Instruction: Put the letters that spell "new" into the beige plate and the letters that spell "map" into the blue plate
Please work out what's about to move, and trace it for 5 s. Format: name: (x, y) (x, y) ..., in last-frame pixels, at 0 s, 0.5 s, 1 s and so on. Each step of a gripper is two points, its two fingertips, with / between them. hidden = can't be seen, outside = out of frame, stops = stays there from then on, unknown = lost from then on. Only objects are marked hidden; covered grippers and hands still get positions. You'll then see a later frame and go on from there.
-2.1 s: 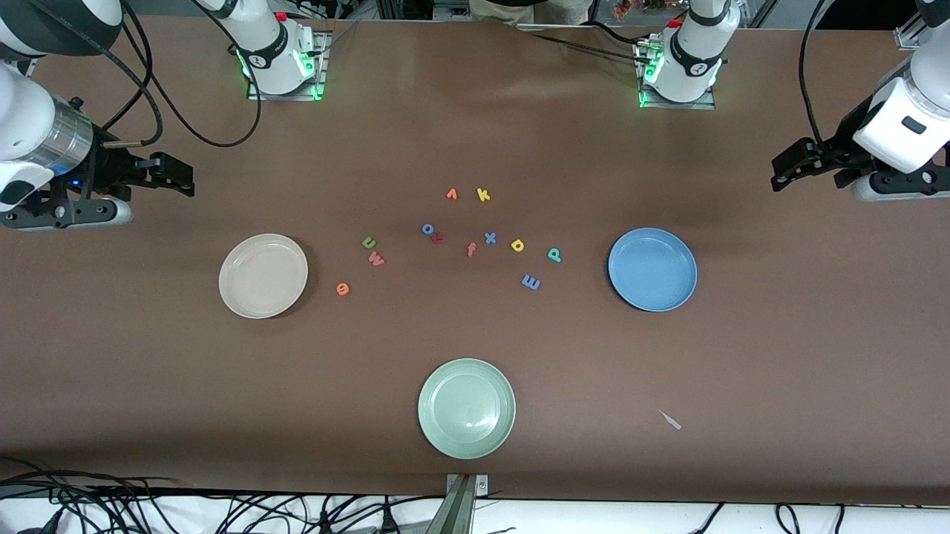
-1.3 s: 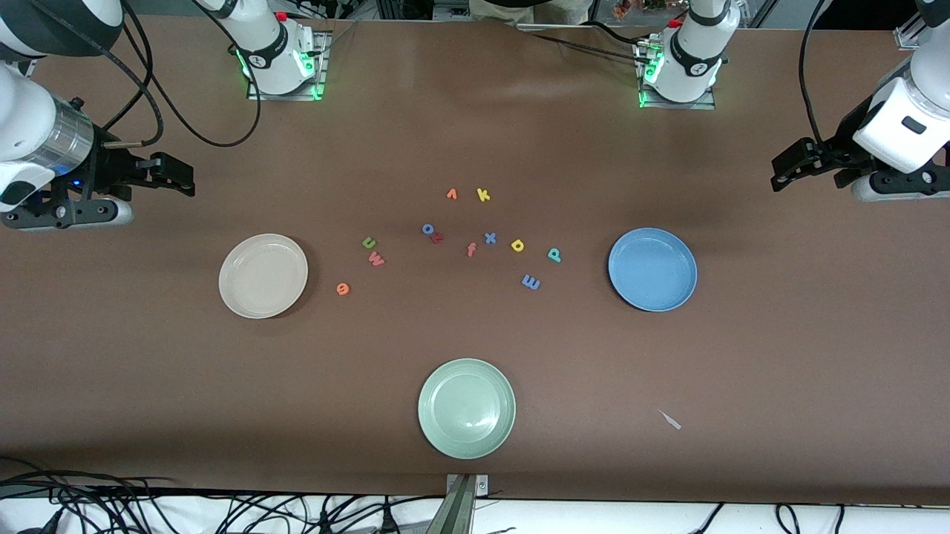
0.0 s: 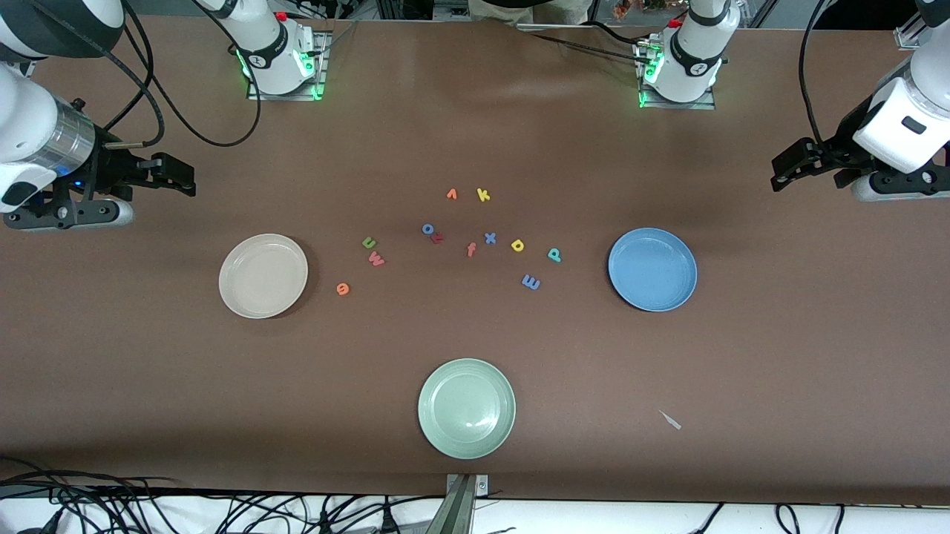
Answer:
robot's right gripper: (134, 195)/(191, 191) (135, 195)/(192, 191) (155, 207)/(210, 202) (207, 226)/(258, 223) (275, 254)/(320, 254) (302, 269)/(343, 268) (315, 282)/(354, 282) (321, 286)/(358, 285) (325, 289)/(357, 288) (331, 290)/(356, 289) (337, 292)/(348, 291)

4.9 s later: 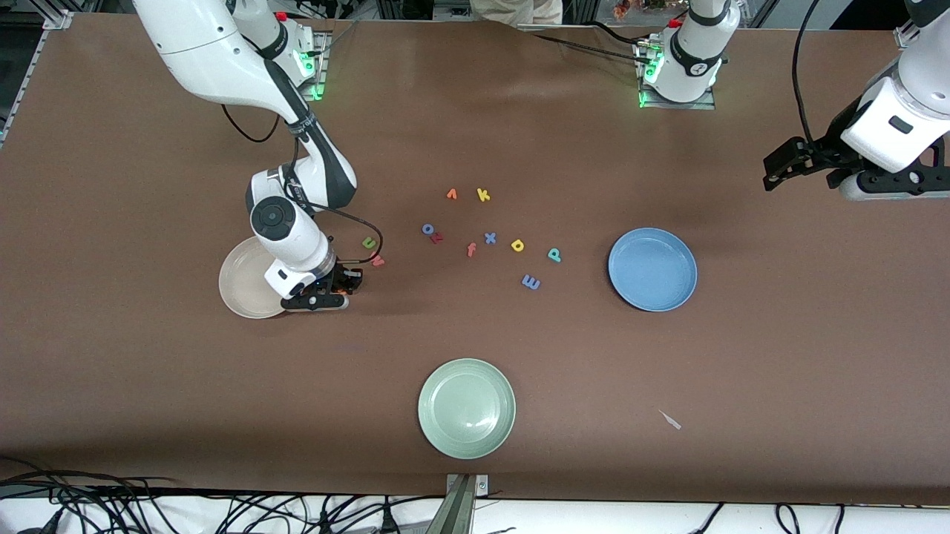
orange letter e: (343, 289) hidden hidden hidden hidden (289, 277) (289, 277) (289, 277) (289, 277) (289, 277) hidden
robot's left gripper: (767, 185)/(826, 182) (765, 184)/(824, 182) (766, 187)/(826, 185) (763, 196)/(822, 194) (749, 210)/(806, 209) (658, 216)/(710, 224) (572, 251)/(616, 250) (543, 278)/(575, 255) (527, 277)/(551, 247) (521, 298)/(541, 270) (521, 291)/(536, 270)
robot's right gripper: (337, 291)/(348, 291) (323, 291)/(335, 290) (276, 280)/(288, 278) (273, 275)/(305, 271) (326, 255)/(359, 257) (350, 259)/(379, 262) (359, 259)/(387, 262) (363, 260)/(390, 263) (368, 261)/(389, 264) (372, 262)/(387, 263) (333, 270)/(349, 270)

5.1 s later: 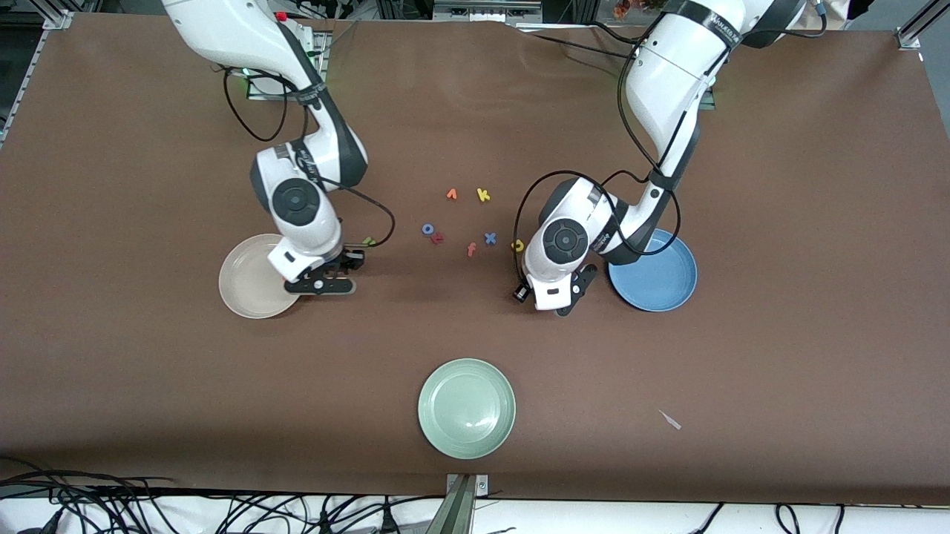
green letter n: (368, 242) (368, 242) (368, 242) (368, 242) hidden hidden hidden hidden hidden hidden (240, 271)
robot's left gripper: (522, 290)/(535, 271) (527, 287)/(533, 279) (571, 280)/(580, 272) (617, 269)/(626, 263) (628, 270)/(642, 261) (600, 273)/(634, 253) (547, 269)/(575, 244) (543, 266)/(563, 247) (544, 264)/(561, 249) stops
robot's right gripper: (326, 271)/(342, 271) (267, 263)/(284, 261) (275, 255)/(305, 253) (334, 238)/(364, 240) (351, 241)/(377, 244) (353, 243)/(377, 245) (360, 243)/(371, 245) (298, 254)/(310, 253) (233, 258)/(255, 255) (219, 257)/(263, 253) (193, 246)/(247, 241)

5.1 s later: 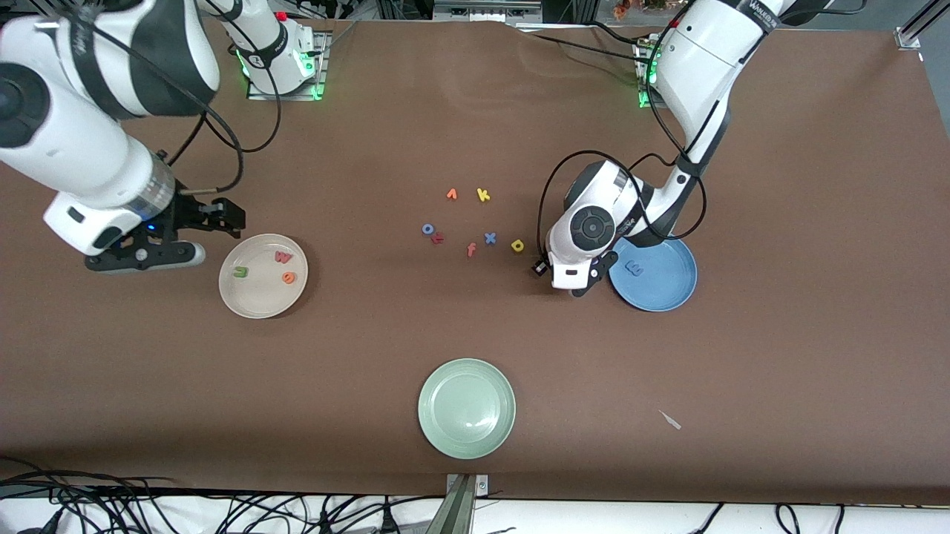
robot's left gripper: (544, 260)/(554, 251) (555, 260)/(564, 252) (619, 269)/(630, 262) (665, 277)/(676, 271) (653, 262)/(666, 255) (638, 271)/(675, 255) (555, 251)/(592, 235) (515, 250)/(547, 231) (507, 254)/(536, 236) (506, 250)/(529, 235) (521, 256)/(530, 250)
robot's right gripper: (180, 239)/(236, 233) (152, 213)/(210, 207) (129, 183)/(185, 177) (128, 177)/(186, 171) (123, 175)/(182, 169) (112, 174)/(171, 170) stops

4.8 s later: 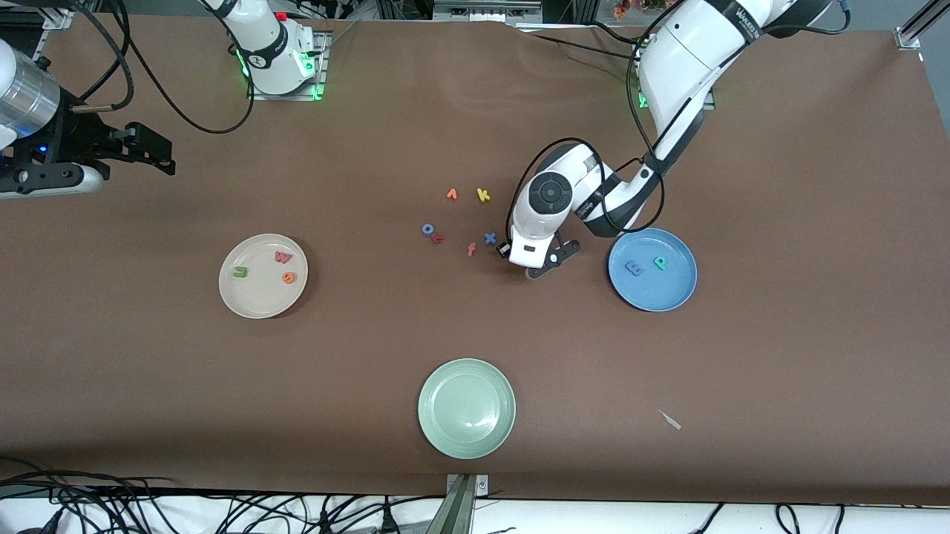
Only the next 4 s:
robot's left gripper: (514, 250)/(523, 244) (562, 260)/(572, 255) (656, 279)/(668, 276) (655, 278)/(670, 276) (650, 290)/(691, 283) (687, 274)/(739, 269) (751, 248)/(807, 259) (754, 219)/(811, 233) (760, 214)/(817, 227)

